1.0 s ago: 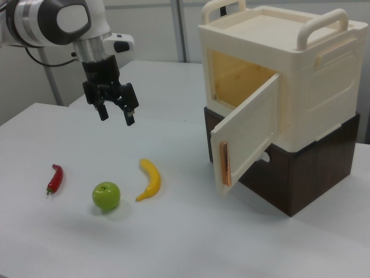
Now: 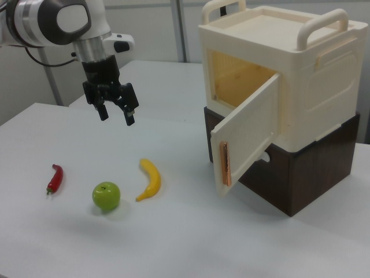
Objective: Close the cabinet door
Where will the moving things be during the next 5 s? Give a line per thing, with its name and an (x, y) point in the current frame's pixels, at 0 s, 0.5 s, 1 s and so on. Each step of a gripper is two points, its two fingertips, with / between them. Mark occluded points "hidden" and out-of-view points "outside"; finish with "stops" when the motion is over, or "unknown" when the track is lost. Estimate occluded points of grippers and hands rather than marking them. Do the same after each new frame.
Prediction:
cream cabinet door with orange handle: (246, 134) (246, 134) (246, 134) (246, 134) (246, 134) (246, 134) (245, 134) (243, 133) (241, 132) (242, 121) (243, 108)
gripper: (131, 124)/(106, 119) (130, 124)/(107, 120) (123, 127)/(120, 126) (134, 124)/(134, 124) (165, 105)/(165, 105) (211, 88)/(211, 88) (250, 87)/(249, 87) (269, 111)/(269, 111) (255, 111)/(255, 111) (238, 95)/(238, 95) (249, 84)/(249, 83)

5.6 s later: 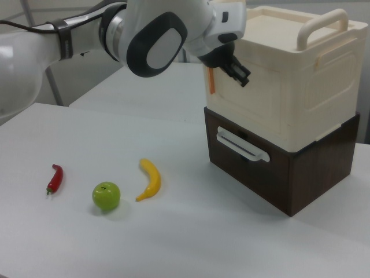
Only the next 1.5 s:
gripper: (245, 83)/(245, 82) (186, 93)/(186, 93) (122, 100)/(121, 100) (89, 108)/(86, 108)

